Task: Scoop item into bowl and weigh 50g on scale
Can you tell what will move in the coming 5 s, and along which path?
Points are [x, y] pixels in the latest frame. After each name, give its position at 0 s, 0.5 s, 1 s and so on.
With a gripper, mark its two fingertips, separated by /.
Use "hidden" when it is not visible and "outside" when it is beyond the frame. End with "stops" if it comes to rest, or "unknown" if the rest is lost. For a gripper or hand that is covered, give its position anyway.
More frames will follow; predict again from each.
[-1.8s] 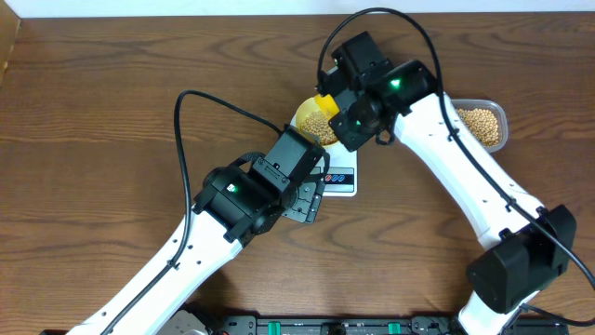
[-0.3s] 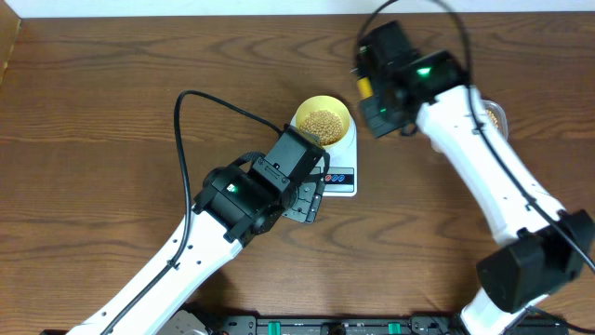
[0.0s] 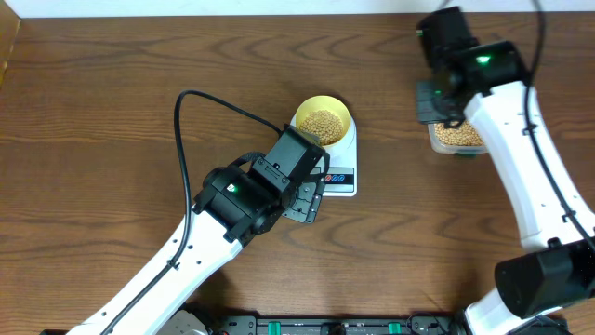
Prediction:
robot's right gripper: [444, 109]/[444, 109] [478, 131]/[478, 131] [465, 140]/[465, 140] [465, 143]/[465, 143] [458, 146]/[458, 146] [456, 145]/[456, 145] [450, 144]/[450, 144] [456, 144]/[456, 144] [461, 147]/[461, 147] [462, 148]/[462, 148] [466, 149]/[466, 149]

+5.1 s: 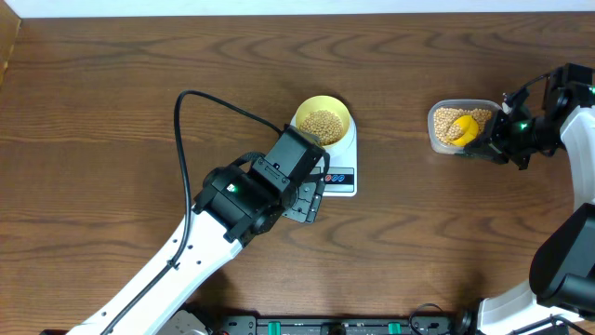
yellow measuring scoop: [465, 131] [465, 131] [465, 130] [470, 122] [460, 106] [409, 99] [355, 96] [335, 102] [335, 102] stops
robot's right gripper: [466, 149]/[466, 149] [467, 152]/[467, 152] [464, 150]/[464, 150] [477, 143]/[477, 143] [467, 129]/[467, 129] [420, 119]/[420, 119] [369, 124]/[369, 124] [350, 129]/[350, 129] stops

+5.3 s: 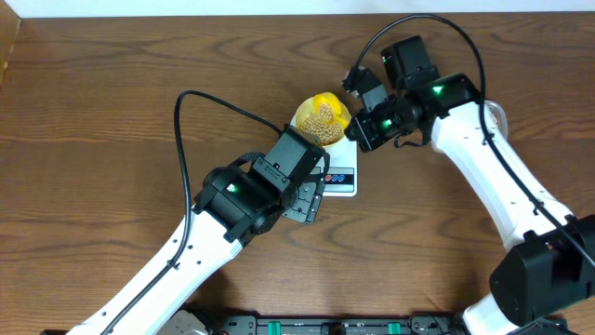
yellow measuring scoop: [331, 110] [331, 113] [332, 115] [332, 115] [333, 117] [334, 117] [335, 116] [336, 114] [337, 113] [371, 99] [440, 103]
robot's right gripper: [347, 134]/[347, 134] [347, 137]/[347, 137] [348, 139]/[348, 139] [349, 139]/[349, 139] [350, 140]/[350, 140] [351, 140]/[351, 140] [349, 141]/[349, 141] [352, 138]/[352, 138] [353, 135]/[353, 135] [383, 118]/[383, 118] [449, 123]/[449, 123]

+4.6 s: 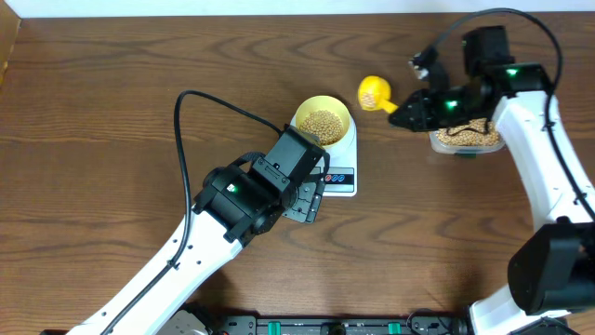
yellow measuring scoop: [377, 96] [456, 104] [483, 117] [477, 114] [471, 112] hidden [417, 96] [362, 101] [336, 114] [328, 114] [327, 118]
robot's right gripper: [393, 119]/[393, 119] [464, 127]/[464, 127] [487, 137]/[487, 137] [477, 134]/[477, 134] [474, 138]/[474, 138] [479, 140]/[479, 140] [434, 127]/[434, 127] [371, 127]/[371, 127] [356, 133]/[356, 133] [345, 138]/[345, 138] [346, 135]/[346, 135]

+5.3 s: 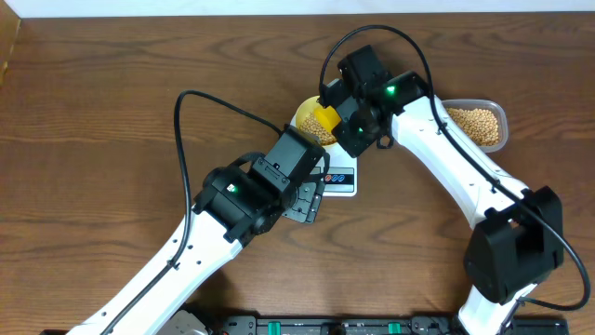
yellow measuring scoop: [329, 119] [327, 118] [326, 120] [321, 124] [318, 128] [316, 126] [325, 120] [323, 119] [325, 116] [328, 110] [332, 104]
robot's right gripper: [346, 138]/[346, 138] [345, 138]/[345, 138] [344, 138]/[344, 138] [339, 143]/[339, 143] [335, 149]/[335, 149] [333, 152]/[333, 152] [341, 143]/[341, 143] [340, 139]/[340, 139] [334, 134]/[334, 134] [340, 125]/[340, 125] [349, 124]/[349, 124]

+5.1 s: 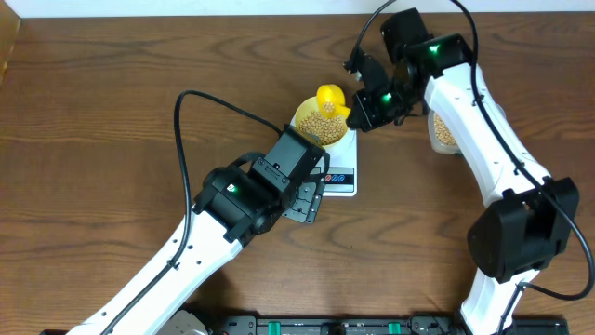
yellow measuring scoop: [333, 102] [335, 108] [328, 113] [327, 112] [331, 107] [332, 106] [333, 103] [333, 103] [330, 105] stops
robot's right gripper: [351, 123]/[351, 123] [348, 130]/[348, 130] [345, 135]/[345, 135] [346, 133]/[346, 133] [349, 128]/[349, 128] [342, 130]/[342, 130] [350, 123]/[350, 123] [349, 123]/[349, 123] [349, 125]/[349, 125] [345, 129]/[345, 129] [345, 128]/[345, 128]

